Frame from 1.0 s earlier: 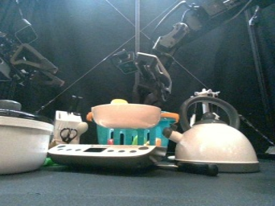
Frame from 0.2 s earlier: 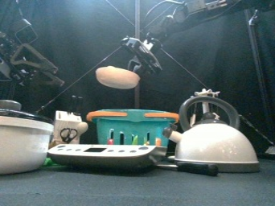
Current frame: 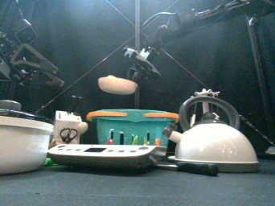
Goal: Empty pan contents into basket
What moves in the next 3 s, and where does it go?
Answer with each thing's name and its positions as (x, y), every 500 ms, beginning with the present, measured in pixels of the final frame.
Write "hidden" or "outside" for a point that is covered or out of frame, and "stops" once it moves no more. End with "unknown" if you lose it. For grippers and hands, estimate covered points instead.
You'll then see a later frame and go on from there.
pink toy frying pan: (118, 85) (121, 107) (123, 103) (135, 104) (135, 97) (137, 93) (135, 88)
yellow toy food: (112, 78) (116, 106) (120, 105) hidden (123, 143) stops
light orange toy food: hidden (120, 106) (118, 105) hidden (131, 105) hidden hidden
red-orange toy food: hidden (128, 106) (130, 108) hidden (138, 106) (139, 105) (133, 108)
robot's right gripper: (131, 88) (129, 96) (133, 90) (136, 88) (138, 82) (138, 77) (134, 68)

